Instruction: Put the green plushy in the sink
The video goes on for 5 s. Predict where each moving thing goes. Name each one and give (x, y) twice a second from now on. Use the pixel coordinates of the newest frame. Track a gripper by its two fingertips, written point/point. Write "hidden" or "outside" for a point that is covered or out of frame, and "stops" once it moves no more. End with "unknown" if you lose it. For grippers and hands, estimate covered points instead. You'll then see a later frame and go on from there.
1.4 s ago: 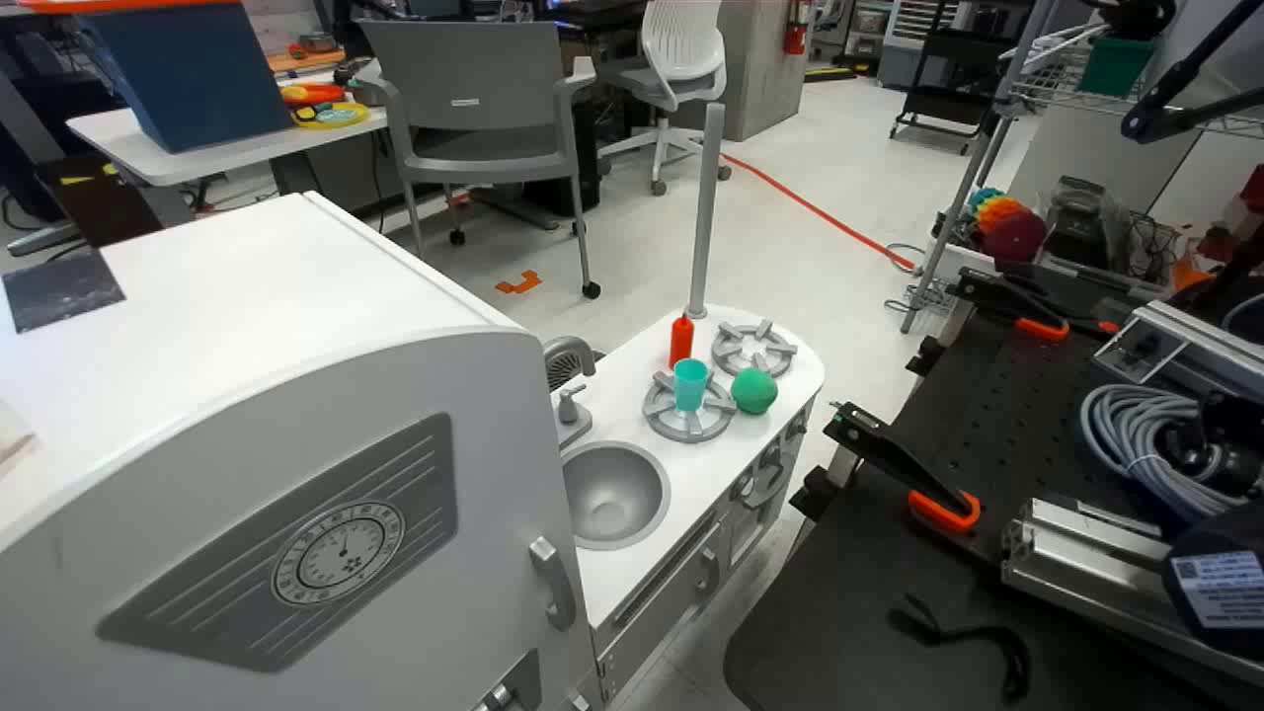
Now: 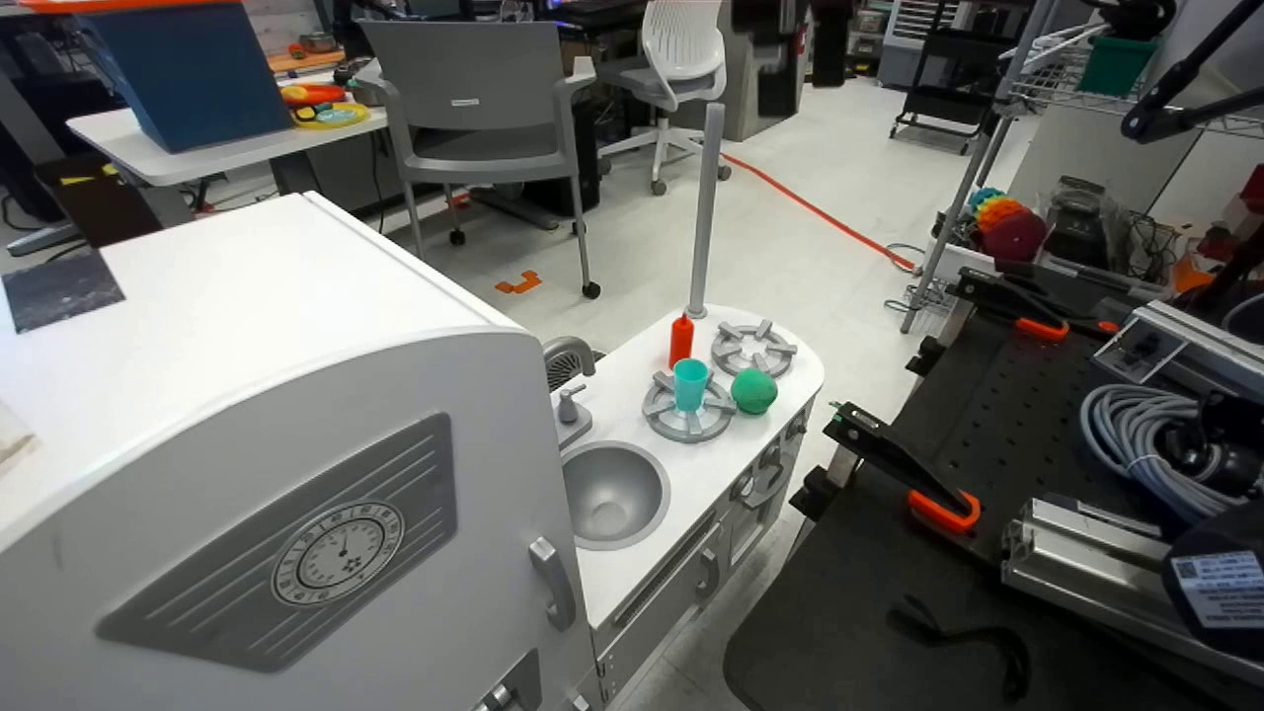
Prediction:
green plushy: (752, 391) (752, 391) (752, 391) (752, 391) (752, 391) (752, 392) (744, 400) (719, 418) (674, 416) (635, 433) (631, 475)
gripper: (828, 83)/(780, 111) (796, 220)/(751, 245) (785, 308)/(741, 336) (800, 356)/(759, 391) (780, 370)/(741, 406) (769, 378)/(737, 407) (755, 390)/(743, 402) (738, 407)/(730, 416) (656, 400)/(647, 408) (644, 419)/(636, 428) (633, 474)/(627, 485)

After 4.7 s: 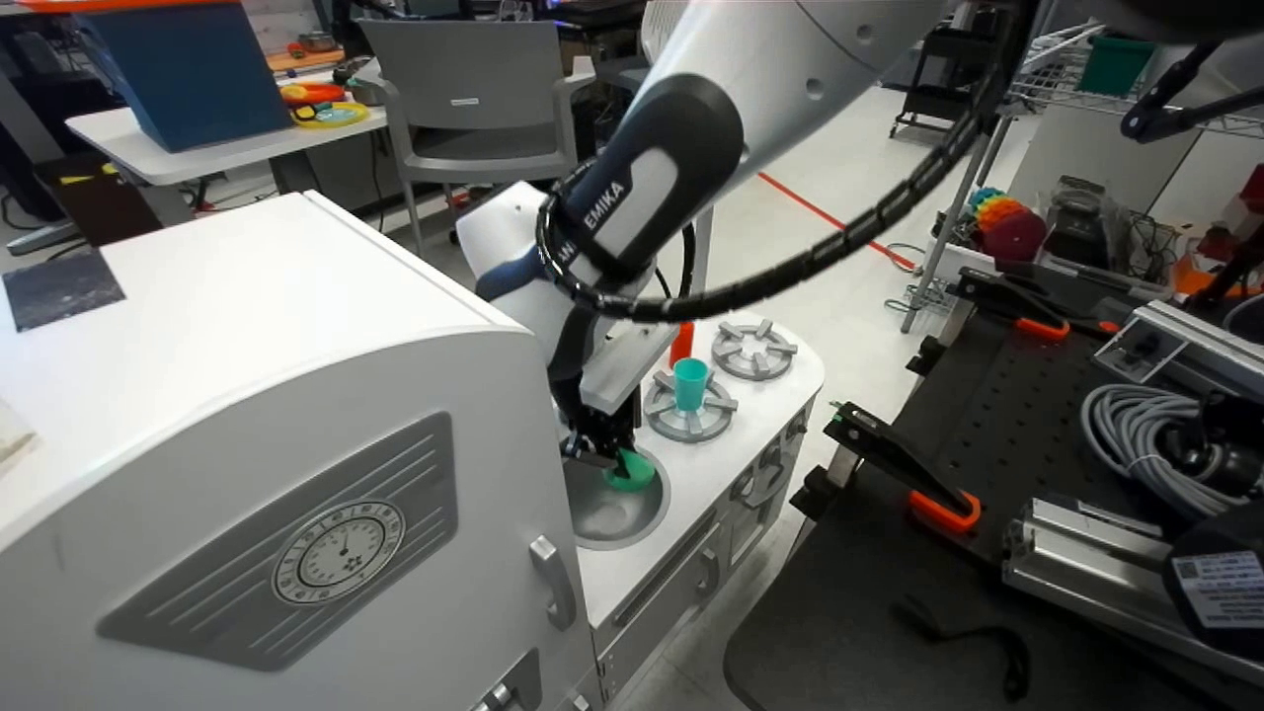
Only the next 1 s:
green plushy: (630, 470) (630, 480) (600, 515)
gripper: (632, 461)/(625, 472) (636, 466)/(626, 483) (632, 450)/(606, 496)

